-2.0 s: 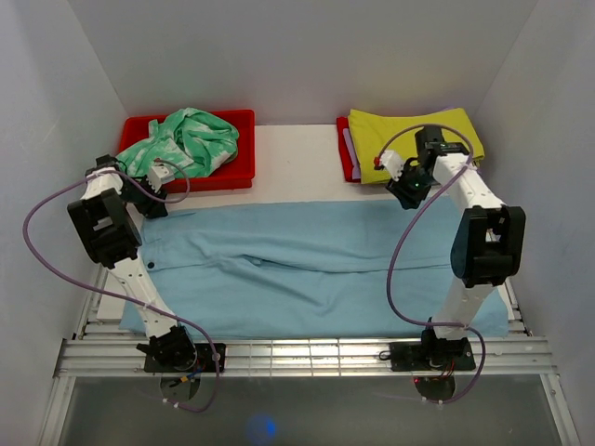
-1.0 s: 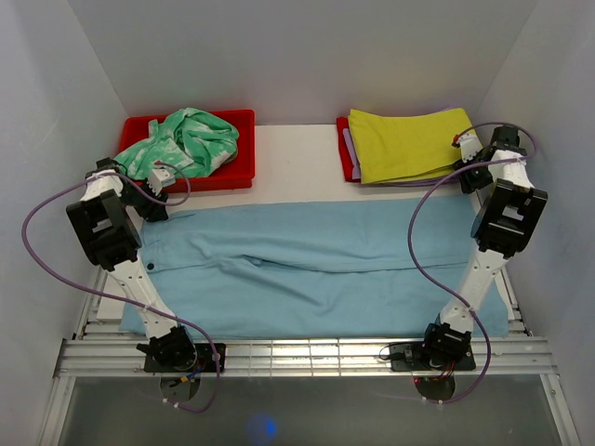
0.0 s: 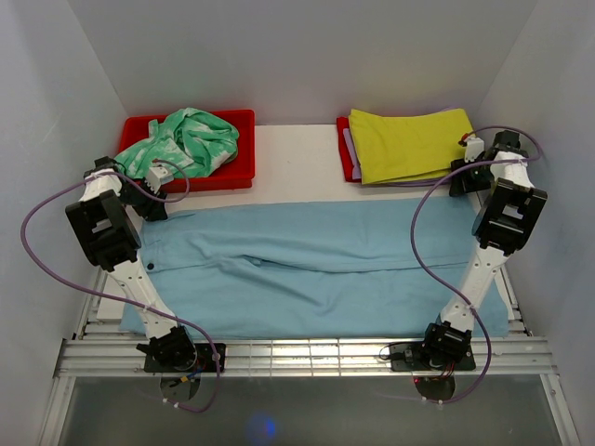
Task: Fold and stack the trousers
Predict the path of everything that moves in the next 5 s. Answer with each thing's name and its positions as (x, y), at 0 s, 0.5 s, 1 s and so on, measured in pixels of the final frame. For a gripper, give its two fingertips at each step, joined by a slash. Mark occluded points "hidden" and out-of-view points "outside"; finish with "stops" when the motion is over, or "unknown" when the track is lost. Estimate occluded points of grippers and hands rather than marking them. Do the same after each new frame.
light blue trousers: (314, 270) (314, 270) (314, 270) (314, 270) (314, 270) (312, 268) (305, 260) (309, 281) (311, 269) (309, 259) (307, 256)
robot's left gripper: (161, 209)/(167, 217) (160, 209)/(167, 217) (137, 195)/(146, 201) (143, 206)/(151, 211) (153, 217)/(155, 219) (152, 214)/(152, 214) (122, 198)/(122, 198) (134, 268)/(134, 268) (160, 257)/(160, 257) (148, 218)/(148, 218) (123, 233)/(123, 233)
robot's right gripper: (451, 195)/(466, 192) (457, 197)/(463, 196) (459, 197)/(459, 197) (456, 196)/(456, 196) (453, 200)/(453, 200) (457, 192)/(457, 191) (475, 192)/(475, 191) (456, 282)/(456, 282) (456, 265)/(456, 265) (470, 229)/(470, 229) (486, 262)/(486, 261)

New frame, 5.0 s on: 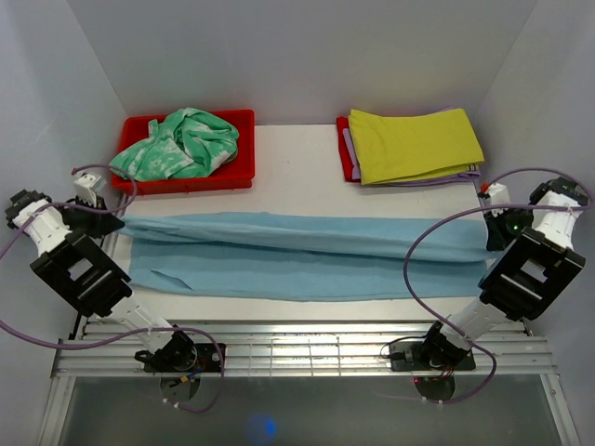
light blue trousers: (307, 257) (309, 267) (306, 267) (309, 269) stops
robot's left gripper: (123, 223)/(123, 223) (138, 274)/(138, 274) (123, 253)/(123, 253) (125, 281)/(142, 295) (100, 239)/(123, 256) (168, 254)/(175, 261) (223, 264)/(228, 273) (241, 286)/(245, 295) (243, 310)/(243, 311) (223, 265)/(227, 271) (129, 261)/(142, 257)
robot's right gripper: (489, 249)/(489, 249) (482, 278)/(482, 278) (493, 252)/(493, 252) (485, 281)/(499, 270) (454, 242)/(467, 227) (367, 259)/(370, 253) (348, 275)/(349, 272) (346, 301)/(346, 300) (339, 296)/(340, 294) (353, 302)/(353, 300) (344, 287)/(347, 275)

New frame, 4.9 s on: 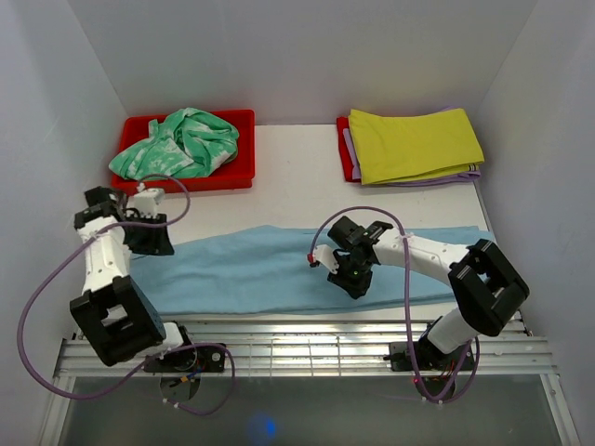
robot's left gripper: (162, 250)/(174, 252) (106, 291)/(121, 282) (123, 313)/(136, 302) (126, 312)/(138, 301) (125, 311)/(136, 299) (125, 311)/(136, 299) (132, 308)/(133, 306) (114, 261)/(114, 261) (123, 244)/(123, 244) (123, 263)/(123, 263) (113, 275)/(123, 274)
robot's right gripper: (353, 297)/(354, 292) (348, 296)/(351, 280) (341, 304)/(343, 287) (336, 298)/(338, 284) (337, 302)/(338, 289) (338, 311)/(339, 298) (338, 300)/(338, 300) (330, 283)/(330, 283) (332, 278)/(332, 278) (329, 288)/(329, 288) (330, 288)/(330, 288)

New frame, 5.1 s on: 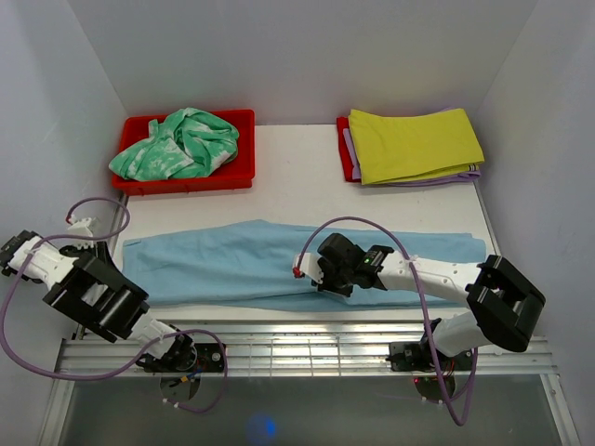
light blue trousers: (302, 267) (304, 267) (304, 267) (306, 268) (307, 269) (306, 268) (301, 266) (297, 255) (302, 253) (313, 255) (315, 255)
robot's left gripper: (110, 277)/(123, 276) (124, 280)/(140, 296) (140, 293)/(154, 309) (133, 294)/(140, 302) (135, 299)/(144, 309) (123, 281)/(123, 281) (131, 199)/(131, 200) (135, 213)/(135, 213) (138, 243)/(138, 243) (165, 274)/(165, 274) (176, 251)/(176, 251)
robot's right gripper: (331, 289)/(331, 289) (333, 292)/(333, 292) (333, 293)/(333, 293) (335, 295)/(335, 295) (336, 295)/(336, 295) (333, 289)/(333, 289) (337, 238)/(337, 238) (330, 251)/(330, 251) (329, 279)/(329, 279) (361, 282)/(368, 256) (279, 241)/(285, 218)

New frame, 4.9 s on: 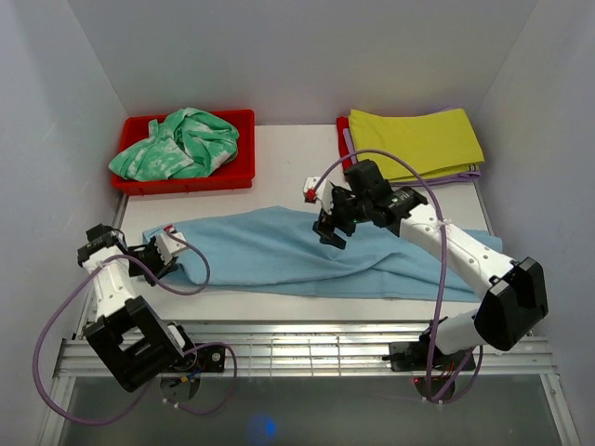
robot's left gripper: (177, 265)/(177, 266) (177, 248)/(177, 248) (179, 249)/(180, 249) (175, 237)/(176, 237) (171, 226)/(172, 226) (166, 222)/(167, 222) (155, 237)/(155, 237) (152, 256)/(153, 256) (147, 255)/(148, 256) (144, 258)/(144, 259) (141, 262)/(141, 263)
robot's right gripper: (320, 242)/(327, 216) (213, 255)/(220, 232) (174, 254)/(184, 232) (220, 264)/(231, 241) (208, 275)/(209, 267) (227, 268)/(228, 264) (238, 269)/(238, 267) (240, 270)/(240, 268) (243, 270)/(244, 268) stops

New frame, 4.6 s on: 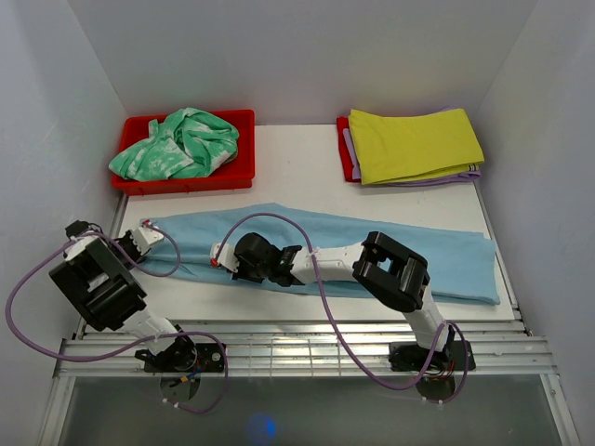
robot's left gripper: (143, 257)/(144, 258) (142, 264)/(142, 265) (140, 263)/(141, 264) (139, 263)/(139, 263) (138, 263)/(138, 264) (137, 264)/(137, 264) (137, 264)/(137, 264) (137, 264)/(137, 264) (133, 264)/(145, 277) (125, 236)/(140, 245) (128, 244)/(142, 239)
robot's right gripper: (245, 269)/(246, 268) (246, 269)/(246, 267) (270, 288)/(272, 262) (381, 266)/(389, 248) (470, 287)/(478, 270) (481, 305)/(485, 284) (488, 278)/(488, 277) (479, 283)/(479, 282) (488, 298)/(491, 276) (453, 241)/(460, 211) (351, 253)/(352, 242)

